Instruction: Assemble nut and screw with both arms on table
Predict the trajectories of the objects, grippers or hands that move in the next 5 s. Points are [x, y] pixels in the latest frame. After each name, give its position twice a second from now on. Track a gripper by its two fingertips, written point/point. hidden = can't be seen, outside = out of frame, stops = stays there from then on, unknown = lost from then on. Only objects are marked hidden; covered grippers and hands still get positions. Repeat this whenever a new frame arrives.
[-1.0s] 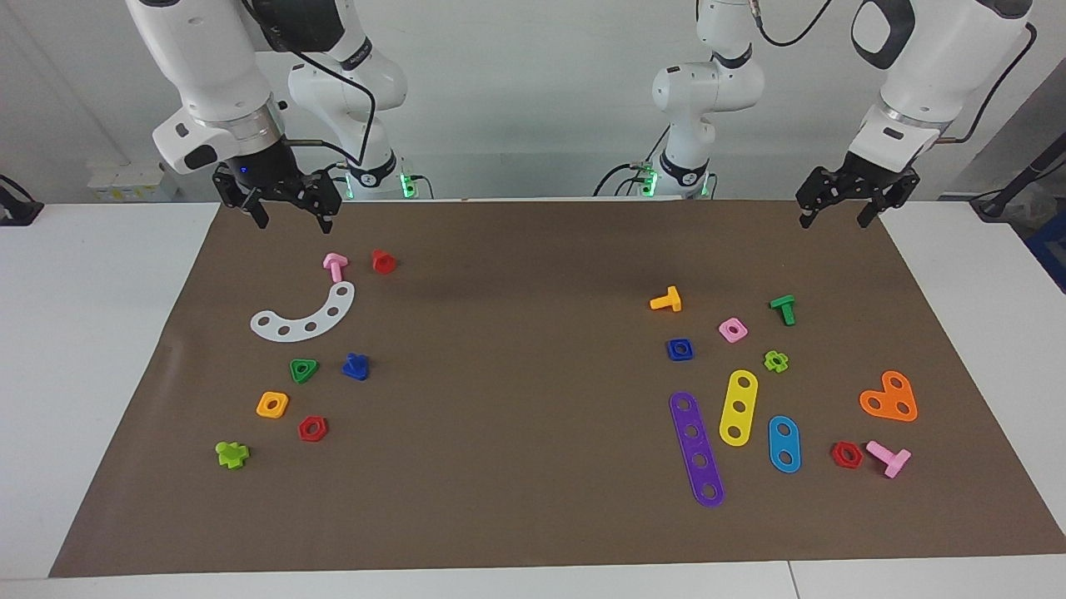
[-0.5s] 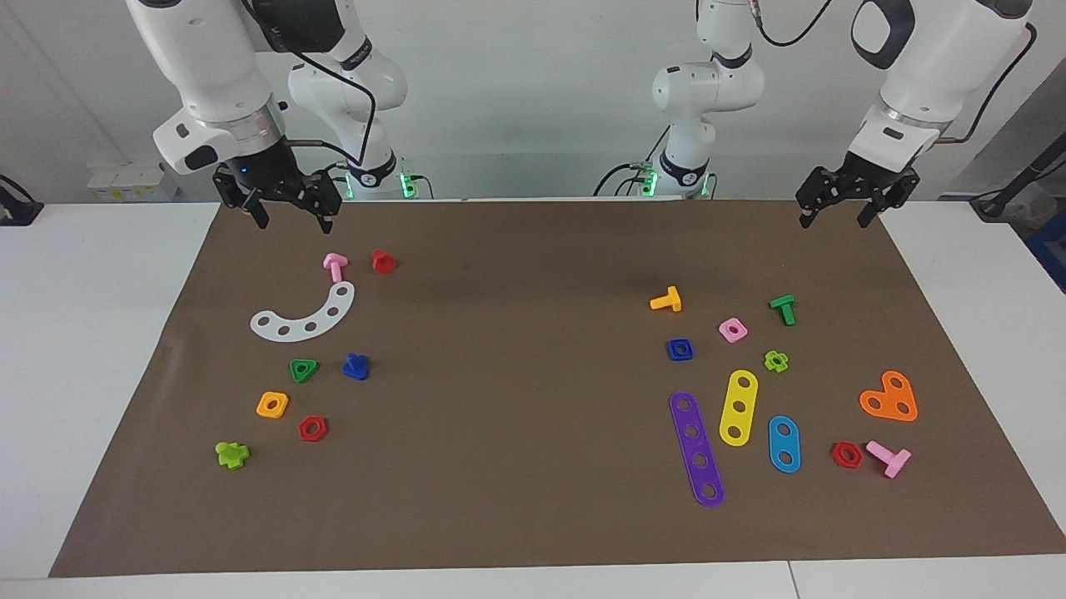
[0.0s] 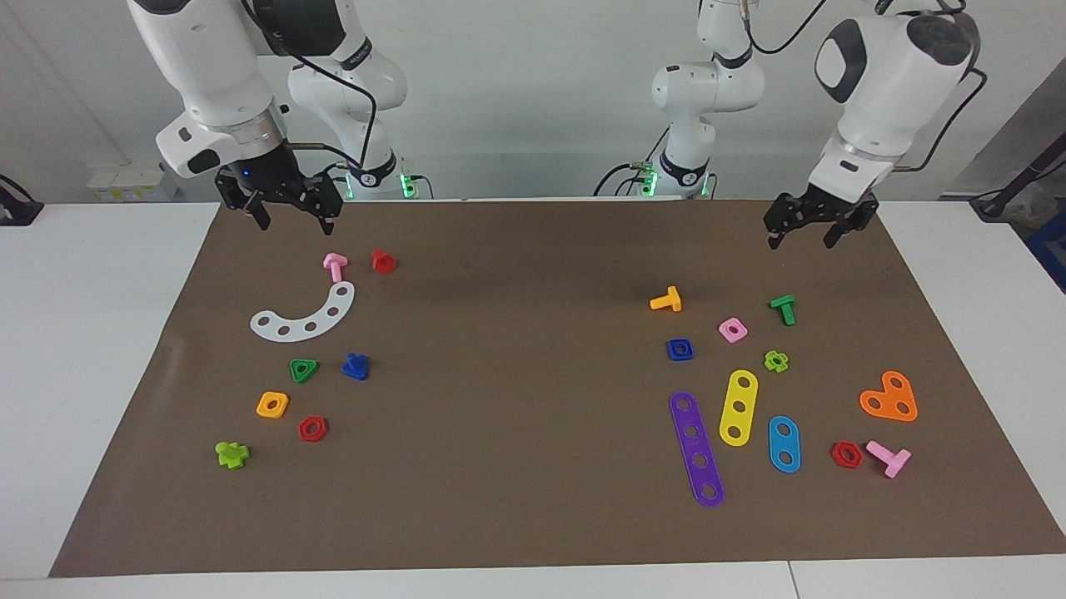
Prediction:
blue screw: [355, 366] [355, 366] [355, 366] [355, 366] [355, 366] [356, 366] [372, 363] [421, 352] [454, 341] [509, 321] [518, 318]
blue square nut: [680, 349] [680, 349] [680, 349] [680, 349] [680, 349] [681, 348] [685, 342] [673, 331] [663, 326] [630, 332] [609, 337]
robot's left gripper: [787, 238]/[839, 236] [684, 320]/[730, 318] [656, 348]/[696, 348] [658, 347]/[698, 348] [664, 351]/[702, 350] [674, 353]/[695, 353] [678, 344]/[700, 344] [675, 331]/[697, 329] [640, 329]/[661, 324] [619, 333]/[641, 329] [601, 339]/[623, 334]
robot's right gripper: [268, 223]/[326, 228] [273, 246]/[329, 251] [284, 286]/[338, 288] [303, 344]/[355, 341] [330, 366]/[374, 362] [340, 362]/[377, 358] [354, 361]/[364, 360] [388, 352]/[398, 352] [482, 322]/[491, 322] [511, 310]/[520, 311] [497, 311]/[528, 312]

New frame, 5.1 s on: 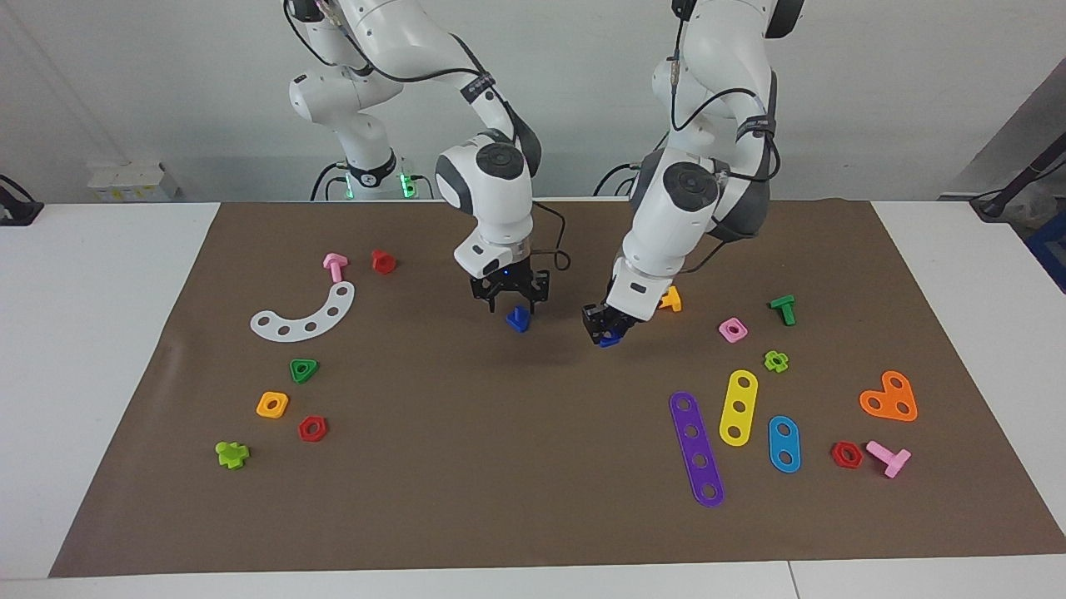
blue square nut: [606, 338] [558, 325] [521, 308] stops
robot's left gripper: [597, 340]/[618, 334] [542, 329]/[563, 324] [508, 314]/[528, 310] [505, 312]/[525, 308] [508, 313]/[529, 309] [513, 314]/[533, 309] [506, 316]/[543, 307] [578, 331]/[619, 315] [699, 292]/[746, 286] [779, 254]/[831, 250] [806, 251]/[860, 245]
robot's right gripper: [492, 310]/[527, 311] [404, 289]/[450, 295] [301, 275]/[351, 283] [262, 251]/[318, 258] [258, 248]/[316, 254] [260, 250]/[318, 255] [269, 250]/[325, 253] [270, 248]/[327, 251] [264, 239]/[322, 242] stops

